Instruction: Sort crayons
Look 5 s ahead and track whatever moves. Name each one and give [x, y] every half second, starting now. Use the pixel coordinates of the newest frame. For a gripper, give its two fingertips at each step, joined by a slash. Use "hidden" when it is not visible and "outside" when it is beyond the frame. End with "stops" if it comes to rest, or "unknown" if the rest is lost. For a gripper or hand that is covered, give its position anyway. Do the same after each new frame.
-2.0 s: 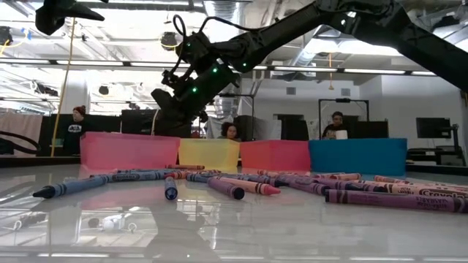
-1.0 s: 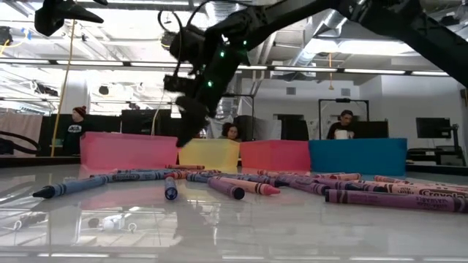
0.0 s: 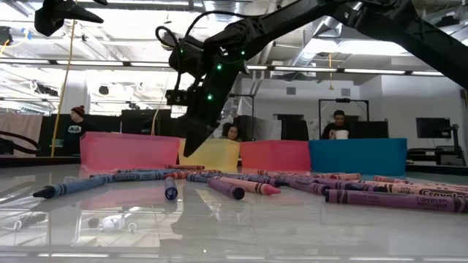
red crayon: [184, 167] [186, 168] [192, 169] [192, 169] [192, 169] [194, 169] [192, 165] [181, 154] [181, 127] [192, 115] [208, 124]
robot's right gripper: [185, 156]/[186, 154] [188, 162]/[188, 162] [191, 143]/[191, 143] [177, 148]/[177, 147] [183, 157]/[182, 155] [187, 177]/[186, 174] [189, 178]/[189, 177] [168, 150]/[168, 150] [159, 101]/[159, 101] [185, 112]/[185, 112] [203, 123]/[203, 123]

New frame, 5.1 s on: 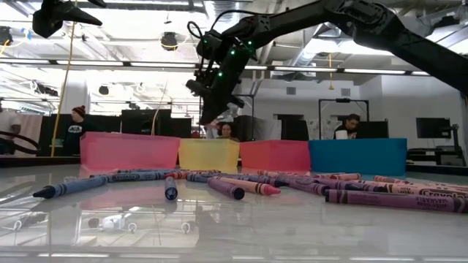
robot's left gripper: [104, 22]/[108, 6] [104, 22]/[108, 6] [104, 22]/[108, 6] [104, 22]/[108, 6] [104, 22]/[108, 6] [104, 22]/[108, 6] [103, 22]/[108, 5] [102, 26]/[106, 10] [99, 34]/[104, 19] stops
robot's right gripper: [201, 125]/[202, 126] [205, 148]/[206, 148] [208, 154]/[210, 154] [209, 144]/[212, 144] [228, 86]/[230, 87] [261, 21]/[263, 24] outside outside [401, 76]/[400, 83] [375, 155]/[374, 163] [368, 162]/[361, 169]

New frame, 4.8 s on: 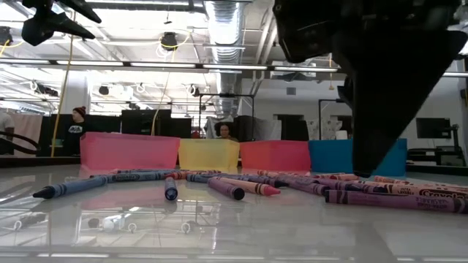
purple crayon: [399, 200] [399, 200] [399, 200] [398, 200] [356, 181] [289, 151] [221, 121] [193, 124] [165, 126] [137, 129] hidden
robot's right gripper: [370, 163]/[365, 170] [365, 162]/[359, 169] [378, 209]/[367, 208] [382, 216]/[380, 215] [375, 199]/[375, 199] [362, 125]/[361, 126] [189, 109]/[190, 110] [158, 76]/[158, 77] [155, 89]/[156, 90] [134, 120]/[134, 120] [134, 131]/[138, 133]

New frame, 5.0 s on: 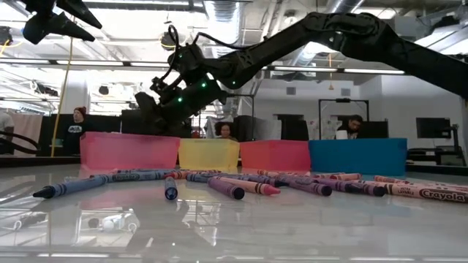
blue crayon: [158, 172] [158, 172] [158, 172] [158, 172] [158, 172] [158, 172] [158, 172] [158, 172] [159, 172] [165, 171] [183, 167]
robot's left gripper: [98, 37]/[104, 26] [97, 38]/[103, 26] [97, 39]/[102, 27] [96, 41]/[101, 29] [94, 48]/[99, 36] [92, 50]/[97, 40] [90, 65]/[93, 53] [79, 79]/[74, 62] [76, 81]/[70, 64] [78, 82]/[73, 65] [84, 83]/[82, 67]
robot's right gripper: [134, 131]/[138, 133] [160, 85]/[163, 88] [165, 106]/[166, 108] [156, 117]/[158, 119] [155, 134]/[157, 135] [157, 149]/[163, 150] [155, 148]/[161, 149] [155, 159]/[161, 159] [158, 189]/[165, 186] [163, 189]/[164, 189] [167, 176]/[168, 176]

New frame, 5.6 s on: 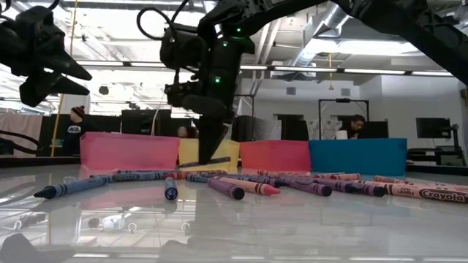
blue crayon: [204, 162] [226, 163] [246, 149] [261, 115] [279, 124] hidden hidden hidden hidden hidden hidden
robot's left gripper: [91, 88]/[92, 75] [86, 104]/[89, 92] [85, 110]/[89, 98] [85, 111]/[89, 98] [87, 109]/[91, 97] [87, 109]/[91, 96] [87, 109]/[91, 96] [87, 109]/[91, 97] [87, 109]/[91, 97] [85, 111]/[88, 99] [84, 111]/[87, 99]
robot's right gripper: [203, 163]/[203, 163] [231, 166]/[231, 166] [247, 142]/[247, 142] [275, 111]/[275, 111] [271, 124]/[271, 124] [273, 152]/[273, 152] [273, 153]/[275, 153] [240, 117]/[244, 119] [253, 127]/[257, 129] [258, 127]/[263, 129] [275, 178]/[281, 177]

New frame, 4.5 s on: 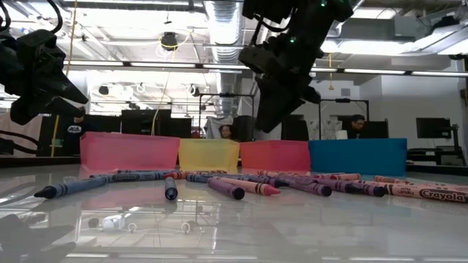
pink crayon: [282, 174] [282, 174] [284, 174] [281, 164] [268, 137] [256, 109] [257, 97] [279, 109] [252, 104] [225, 117] [222, 130]
robot's right gripper: [258, 127]/[263, 129] [275, 178]/[281, 177] [279, 186]/[280, 186] [275, 179]/[276, 179] [252, 126]/[252, 126] [250, 98]/[250, 98] [241, 91]/[242, 91] [294, 116]/[294, 117] [238, 92]/[238, 92] [215, 119]/[215, 120] [217, 128]/[217, 128]

